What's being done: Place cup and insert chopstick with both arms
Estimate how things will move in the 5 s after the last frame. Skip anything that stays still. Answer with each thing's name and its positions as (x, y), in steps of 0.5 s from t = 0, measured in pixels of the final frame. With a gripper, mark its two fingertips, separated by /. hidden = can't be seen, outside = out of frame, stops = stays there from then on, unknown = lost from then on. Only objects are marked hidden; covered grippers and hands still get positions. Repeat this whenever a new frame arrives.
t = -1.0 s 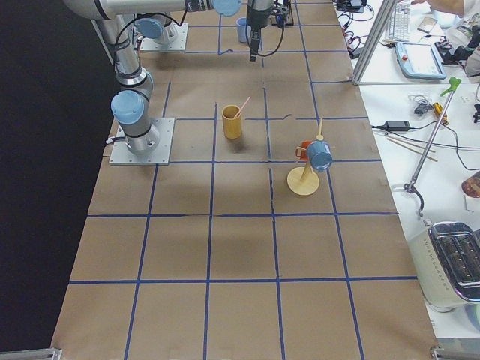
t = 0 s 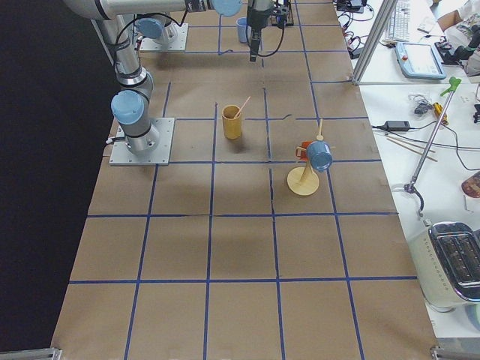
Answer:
light blue cup: (243, 30) (243, 30) (243, 30) hidden hidden hidden hidden hidden hidden (264, 70) (265, 72)
pink chopstick: (239, 113) (239, 113) (239, 113) (239, 113) (239, 113) (239, 113) (239, 111) (240, 97) (241, 83) (243, 74) (244, 72)
right gripper: (253, 61)/(253, 58) (254, 66)/(254, 63) (254, 76)/(254, 72) (254, 98)/(254, 94) (252, 102)/(252, 98) (249, 104)/(249, 100) (247, 102)/(247, 99) (250, 85)/(250, 82) (253, 68)/(253, 65) (256, 57)/(256, 55) (258, 56)/(258, 53)
left gripper: (247, 23)/(247, 19) (247, 23)/(247, 20) (248, 22)/(248, 20) (248, 20)/(248, 17) (249, 21)/(249, 19) (250, 24)/(250, 21) (252, 28)/(252, 25) (258, 42)/(258, 39) (264, 57)/(263, 53) (268, 66)/(267, 62) (270, 62)/(269, 58)

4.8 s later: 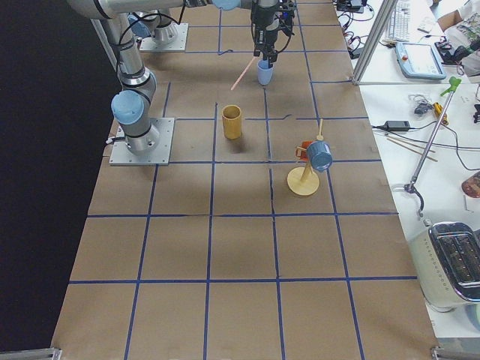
pink chopstick: (243, 73) (247, 71) (251, 68) (266, 52) (270, 48) (271, 52) (269, 62) stops
right gripper: (257, 56)/(257, 54) (260, 54)/(260, 52) (263, 52)/(263, 50) (277, 36)/(277, 34) (280, 32)/(280, 30) (281, 37)/(281, 35) (280, 47)/(280, 44) (281, 47)/(281, 44) (282, 48)/(282, 44) (282, 49)/(282, 45) (266, 59)/(266, 55)
left gripper: (270, 67)/(269, 63) (269, 54)/(269, 49) (269, 40)/(269, 36) (270, 18)/(270, 14) outside outside outside outside outside outside outside

